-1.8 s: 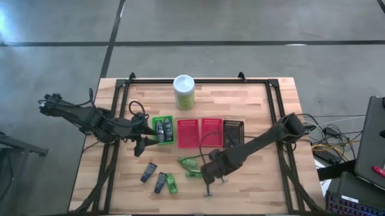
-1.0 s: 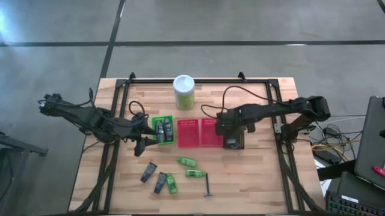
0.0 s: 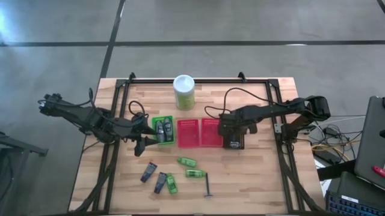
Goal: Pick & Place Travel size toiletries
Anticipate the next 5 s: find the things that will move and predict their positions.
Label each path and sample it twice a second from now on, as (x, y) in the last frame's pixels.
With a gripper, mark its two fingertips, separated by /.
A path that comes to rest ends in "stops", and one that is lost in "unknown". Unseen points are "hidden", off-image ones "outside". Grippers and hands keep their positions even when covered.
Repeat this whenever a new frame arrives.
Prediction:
disposable razor: (208, 185) (208, 185) (208, 185) (208, 185) (208, 185) (210, 183) (215, 177) hidden (233, 134) stops
robot's right gripper: (231, 133)/(235, 133) (221, 133)/(229, 132) (211, 163)/(220, 161) (202, 188)/(213, 183) (203, 187)/(212, 183) (210, 184)/(212, 183) (215, 174)/(215, 174) (235, 142)/(235, 142) (232, 133)/(233, 133) (233, 133)/(236, 133) (221, 126)/(229, 125)

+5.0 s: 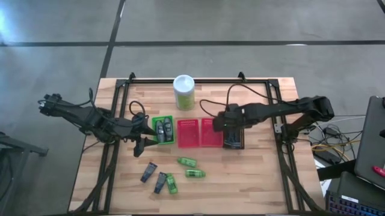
robot's right gripper: (221, 126)/(229, 125) (206, 150)/(213, 144) (198, 162)/(204, 155) (200, 169)/(205, 160) (201, 179)/(203, 167) (198, 182)/(199, 169) (196, 180)/(197, 170) stops

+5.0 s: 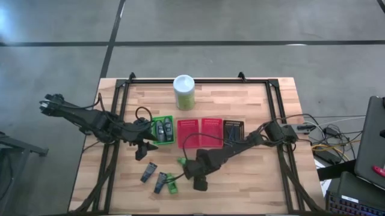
dark blue tube: (149, 172) (149, 172) (149, 172) (149, 172) (149, 172) (149, 172) (149, 172) (149, 172) (150, 172) (152, 170) (159, 144)
robot's left gripper: (157, 140)/(158, 148) (157, 140)/(158, 148) (157, 140)/(158, 148) (157, 140)/(158, 148) (157, 140)/(158, 148) (141, 145)/(144, 152) (142, 163)/(148, 171) (143, 170)/(151, 179) (142, 171)/(148, 177) (148, 172)/(149, 173) (161, 149)/(162, 150)
robot's right gripper: (196, 177)/(197, 169) (198, 175)/(198, 170) (205, 168)/(207, 164) (209, 139)/(213, 139) (210, 134)/(218, 133) (207, 132)/(218, 130) (206, 135)/(217, 128) (213, 137)/(222, 129) (215, 135)/(223, 128) (217, 133)/(224, 127) (218, 132)/(225, 126)

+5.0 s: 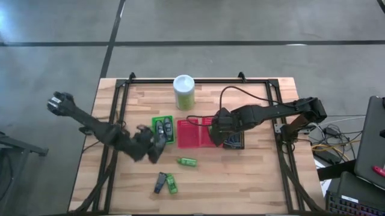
dark blue tube: (159, 144) (179, 118) (189, 130) (192, 135) stops
dark blue tube: (160, 182) (160, 182) (160, 182) (160, 182) (160, 182) hidden hidden hidden hidden (177, 148) (184, 133)
robot's left gripper: (161, 149)/(162, 150) (180, 122)/(181, 122) (186, 129)/(189, 130) (179, 134)/(184, 136) (156, 169)/(162, 175) (153, 188)/(161, 193) (152, 187)/(162, 194) (153, 188)/(160, 193) (154, 189)/(158, 192) (163, 170)/(167, 173) (185, 133)/(189, 135)
robot's right gripper: (218, 132)/(225, 126) (224, 123)/(232, 118) (226, 121)/(235, 116) (227, 121)/(235, 116) (226, 123)/(235, 117) (226, 124)/(234, 117) (227, 123)/(234, 117) (226, 123)/(234, 117) (226, 123)/(234, 117) (227, 123)/(235, 117) (232, 126)/(242, 119)

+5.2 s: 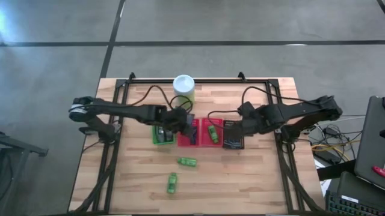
dark blue tube: (189, 124) (186, 129) (184, 134) (184, 134) (184, 134) (184, 134) (184, 134) (184, 134) (184, 134) (184, 134) hidden
small green bottle: (172, 183) (172, 183) (172, 183) (172, 183) (172, 183) hidden hidden (174, 180) (180, 168) (188, 146) (202, 130)
robot's left gripper: (186, 129)/(190, 131) (185, 135)/(189, 137) (181, 134)/(189, 138) (162, 164)/(170, 170) (164, 177)/(176, 183) (168, 184)/(180, 189) (164, 187)/(174, 193) (166, 184)/(172, 188) (171, 175)/(175, 181) (182, 143)/(185, 150) (194, 131)/(197, 138)
robot's right gripper: (235, 124)/(246, 118) (237, 124)/(249, 117) (238, 124)/(249, 118) (237, 124)/(247, 119) (238, 125)/(246, 119) (238, 125)/(247, 119) (238, 126)/(248, 120) (239, 128)/(247, 122) (241, 129)/(247, 123) (216, 143)/(219, 138) (211, 134)/(216, 129)

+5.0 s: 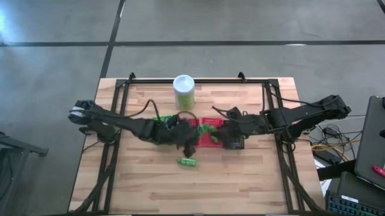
small green bottle: (202, 130) (206, 124) (208, 124) (208, 124) (208, 124) (210, 125) (215, 128) (208, 134) stops
robot's left gripper: (194, 131)/(197, 138) (201, 127)/(205, 132) (203, 127)/(207, 132) (204, 127)/(208, 132) (203, 127)/(206, 132) (201, 127)/(207, 136) (180, 128)/(187, 138) (170, 136)/(176, 146) (179, 145)/(177, 158) (185, 156)/(181, 167) (187, 158)/(184, 168)
robot's right gripper: (211, 134)/(216, 129) (205, 130)/(213, 124) (205, 125)/(211, 121) (202, 124)/(209, 121) (203, 123)/(207, 121) (206, 122)/(208, 121) (210, 127)/(213, 126) (204, 133)/(210, 131) (215, 130)/(225, 125) (218, 133)/(228, 128) (218, 133)/(228, 129)

